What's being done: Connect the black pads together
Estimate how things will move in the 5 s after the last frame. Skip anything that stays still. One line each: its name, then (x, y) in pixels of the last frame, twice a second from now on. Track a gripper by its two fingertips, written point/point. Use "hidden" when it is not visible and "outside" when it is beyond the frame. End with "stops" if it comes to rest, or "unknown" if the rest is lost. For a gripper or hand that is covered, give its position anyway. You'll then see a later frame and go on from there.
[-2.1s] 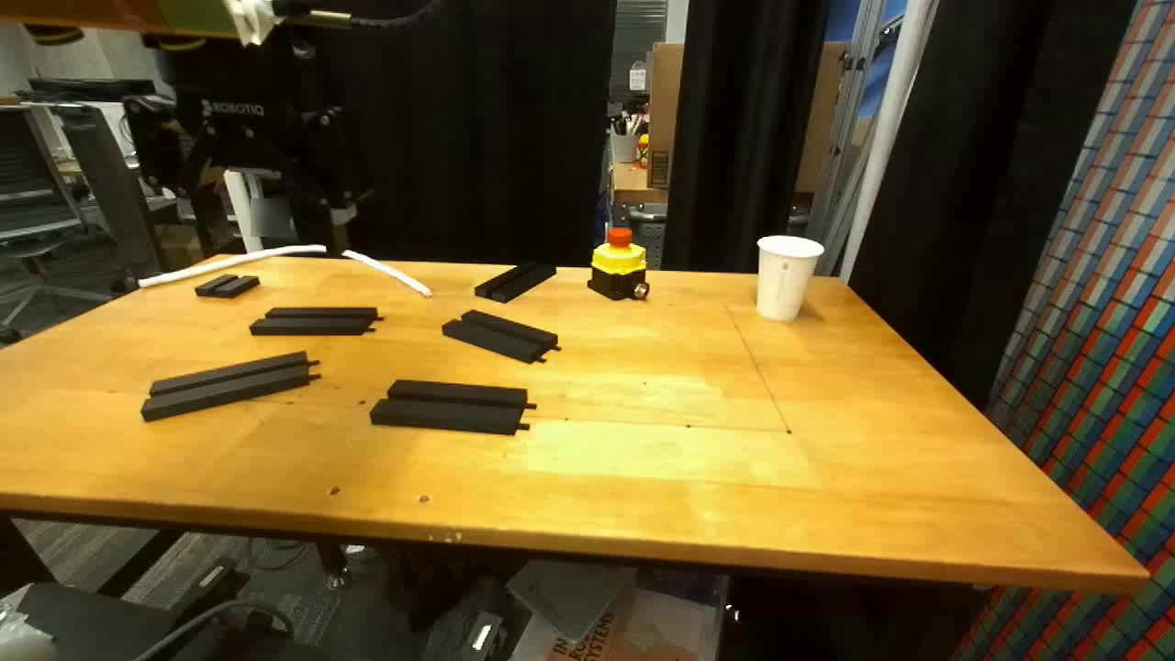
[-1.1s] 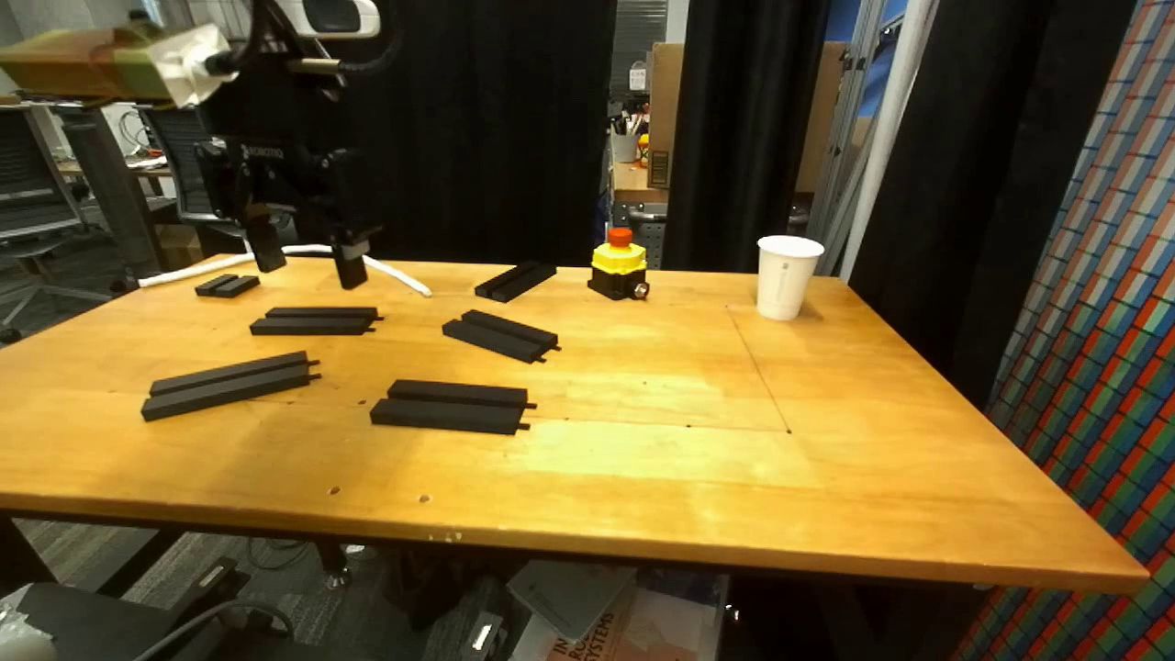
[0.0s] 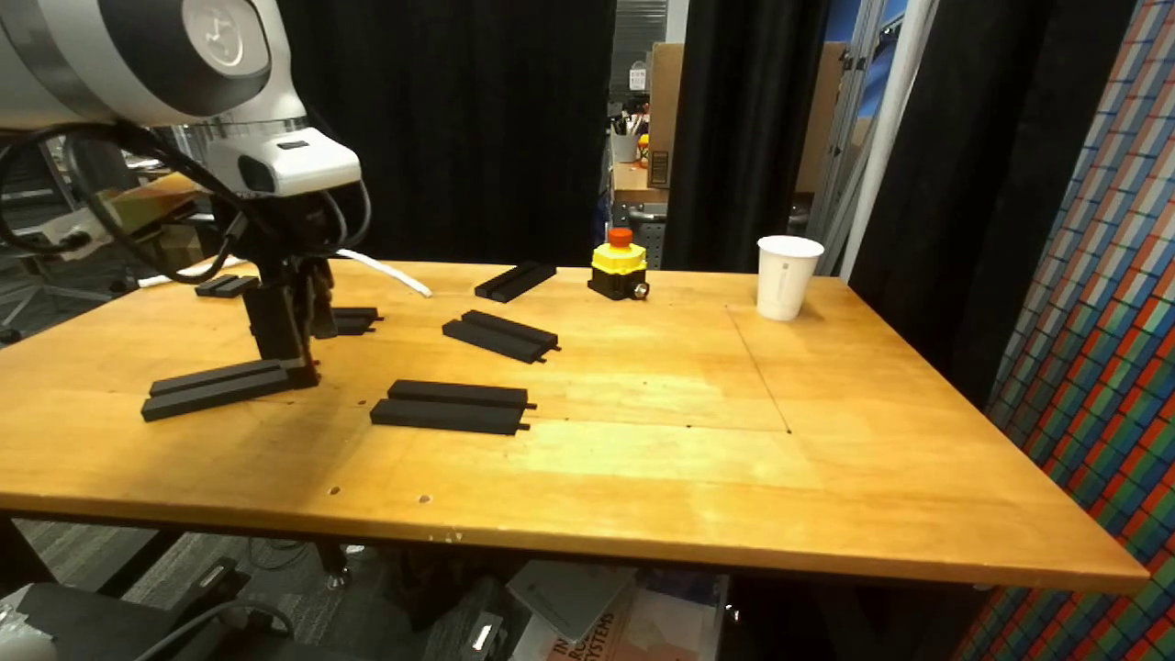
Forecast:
black grooved pad: (452, 408) (452, 408) (452, 408) (452, 408) (452, 408) (452, 408) (452, 408) (460, 396) (444, 382) (411, 365) (391, 355)
gripper: (311, 383)/(327, 338) (345, 389)/(385, 339) (406, 412)/(454, 359) (422, 429)/(467, 375) (422, 431)/(464, 377) (423, 432)/(461, 378) (424, 441)/(457, 389) (438, 421)/(459, 381) (426, 401)/(440, 369) (395, 382)/(404, 352) (376, 373)/(380, 344)

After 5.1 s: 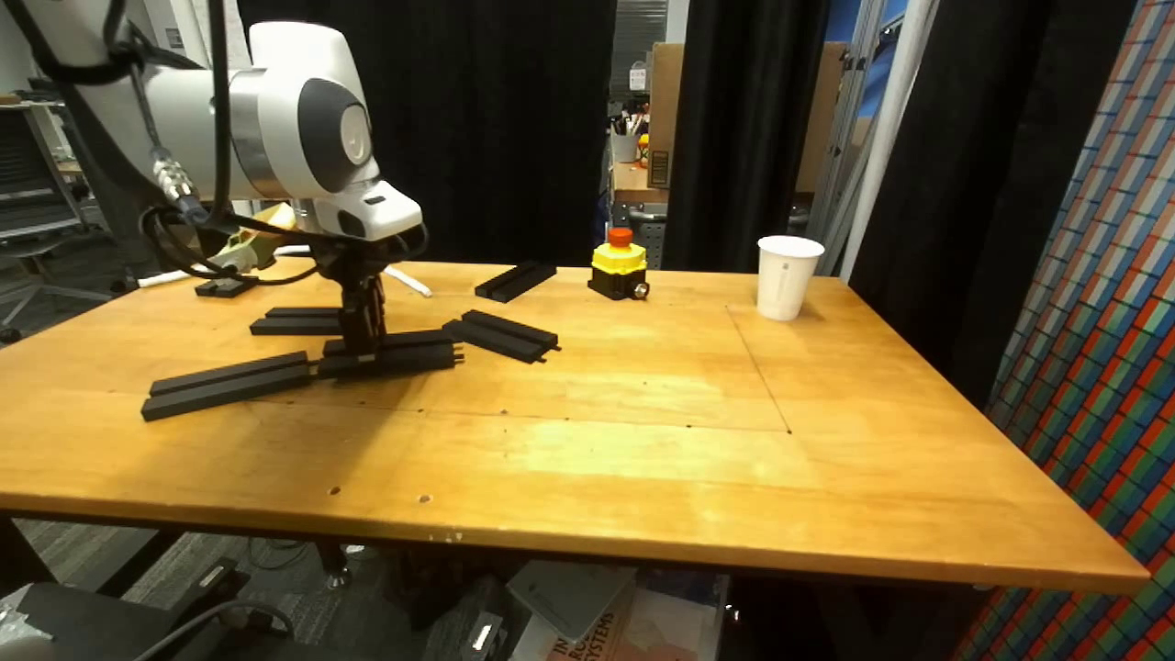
black grooved pad: (389, 354) (389, 351) (386, 351) (380, 351) (367, 354) (360, 354) (354, 353) (350, 353) (341, 354) (330, 356) (316, 356)
black grooved pad: (229, 386) (229, 386) (229, 386) (229, 386) (220, 387) (209, 389) (204, 389) (199, 391) (190, 392) (175, 395) (159, 395)
gripper: (375, 372)/(379, 344) (378, 369)/(376, 343) (378, 368)/(371, 342) (374, 368)/(366, 343) (360, 372)/(352, 348) (351, 372)/(343, 348) (347, 370)/(338, 346) (343, 368)/(334, 345) (336, 373)/(328, 350) (323, 374)/(315, 351) (309, 374)/(302, 351)

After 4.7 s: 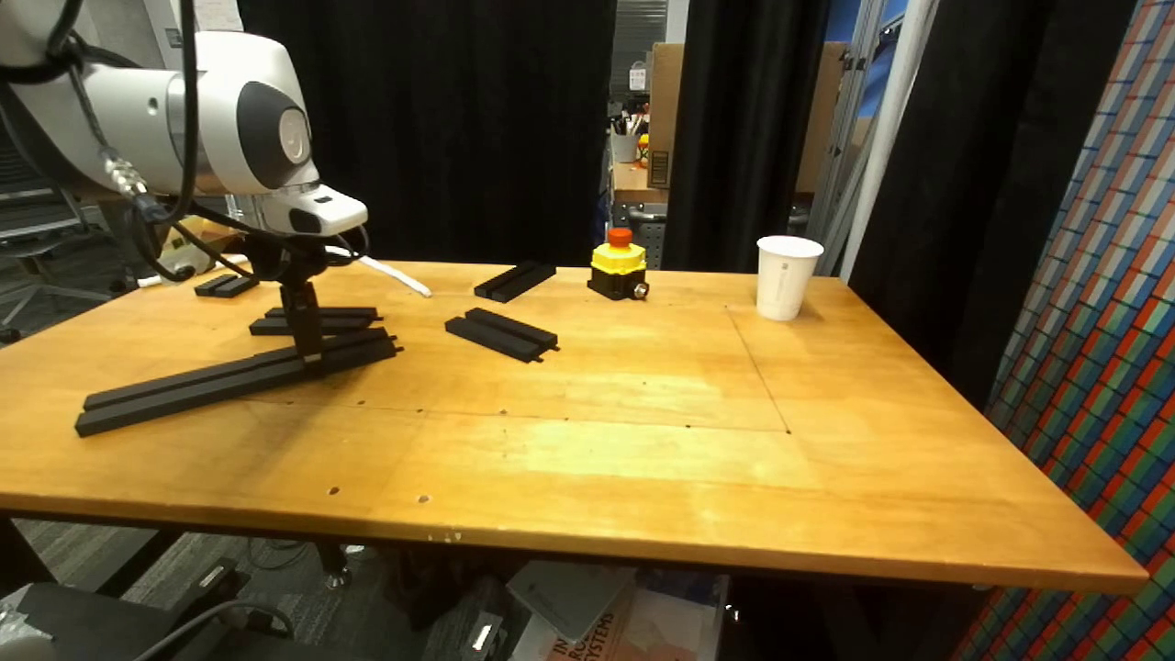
black grooved pad: (325, 356) (311, 356) (297, 354) (285, 354) (279, 354) (273, 353) (267, 352) stops
black grooved pad: (169, 397) (153, 395) (141, 389) (129, 382) (125, 379) (122, 375) (120, 372) stops
gripper: (318, 374)/(311, 352) (304, 373)/(297, 350) (288, 371)/(285, 347) (274, 371)/(279, 348) (260, 372)/(270, 349) (254, 373)/(268, 349) (248, 371)/(263, 347) (244, 369)/(260, 344) (243, 371)/(263, 344) (244, 384)/(268, 351) (268, 329)/(286, 304)

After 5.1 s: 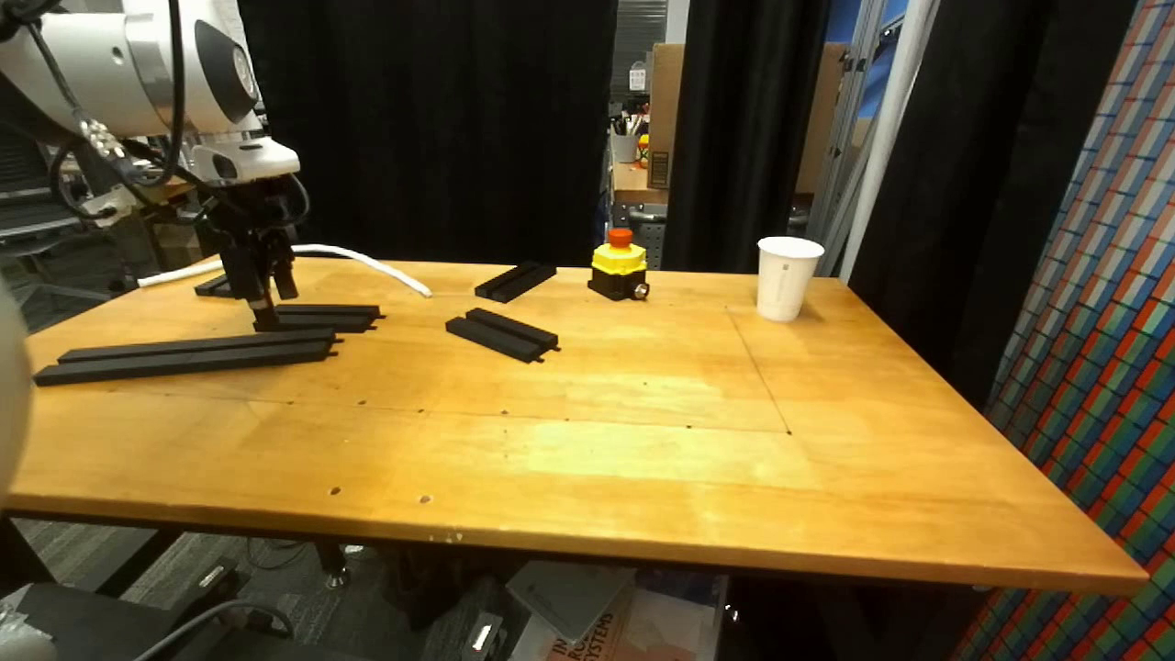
gripper: (273, 324)/(290, 299) (309, 317)/(317, 290) (316, 319)/(326, 292) (306, 311)/(321, 283) (297, 332)/(319, 304) (287, 319)/(311, 292) (274, 314)/(298, 287) (268, 317)/(293, 290) (263, 317)/(289, 291) stops

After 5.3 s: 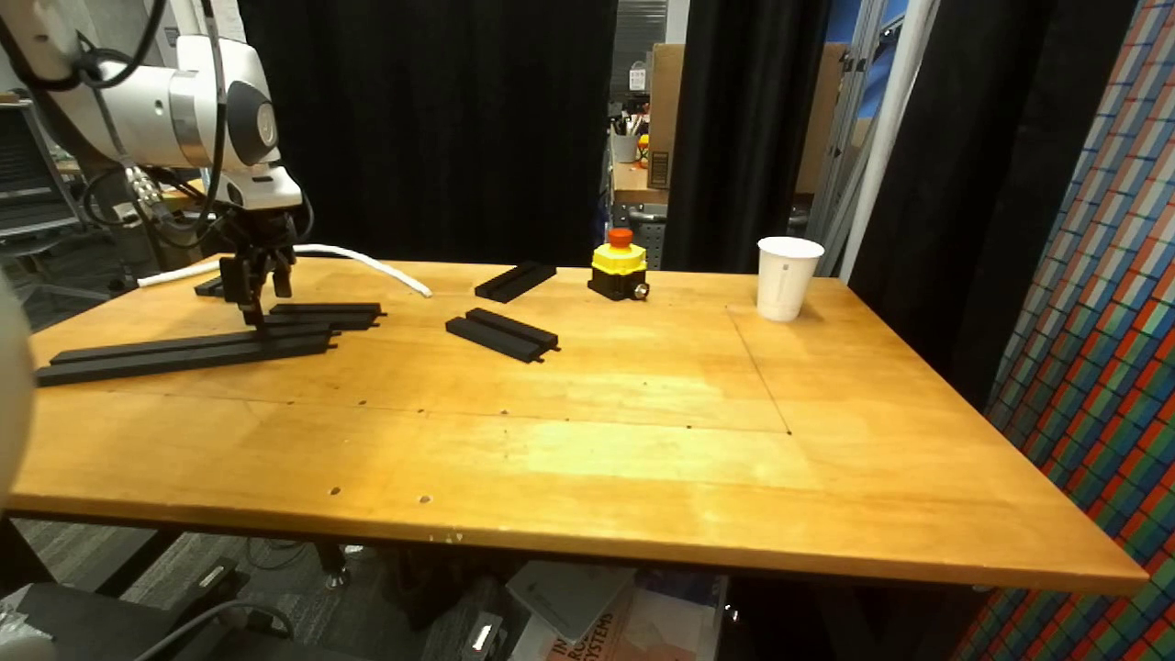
black grooved pad: (319, 316) (319, 316) (319, 316) (321, 315) (323, 314) (367, 308) (428, 299) (464, 308) (449, 313) (430, 318) (414, 322)
gripper: (258, 323)/(284, 297) (258, 322)/(284, 296) (258, 325)/(284, 300) (262, 330)/(288, 305) (272, 330)/(290, 311) (314, 324)/(324, 305) (386, 317)/(389, 299) (425, 327)/(424, 308) (417, 340)/(414, 319) (379, 331)/(373, 309) (369, 345)/(365, 321)

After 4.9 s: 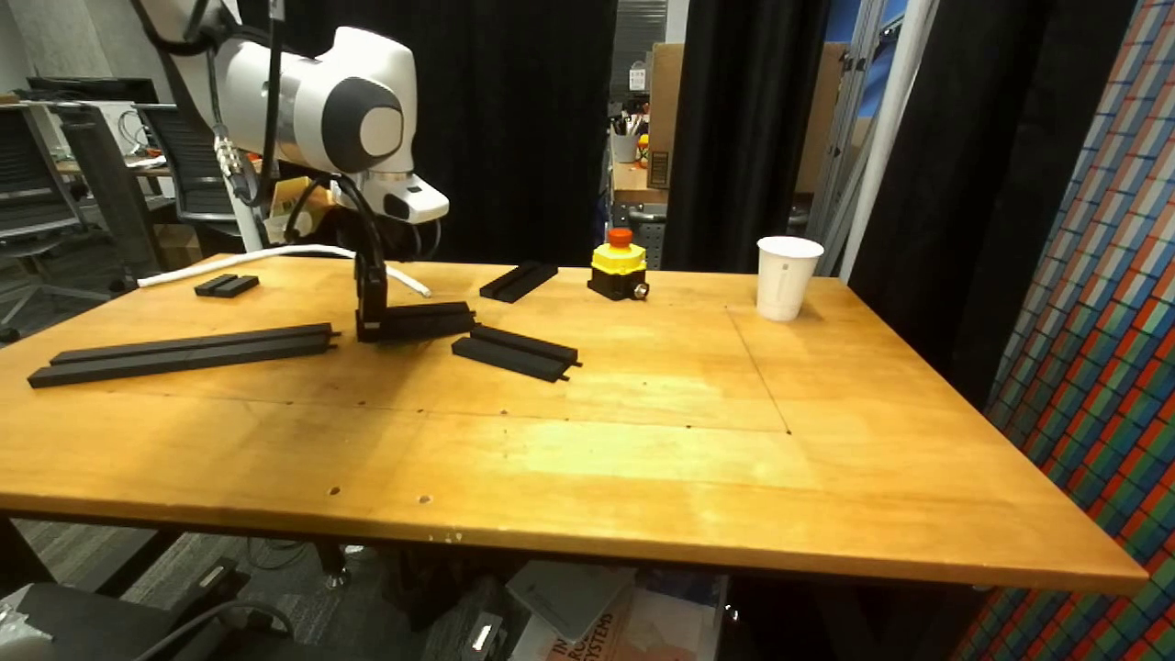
black grooved pad: (417, 321) (405, 324) (394, 326) (386, 327) stops
gripper: (372, 341)/(367, 318) (360, 346)/(356, 323) (347, 347)/(343, 323) (335, 347)/(335, 323) stops

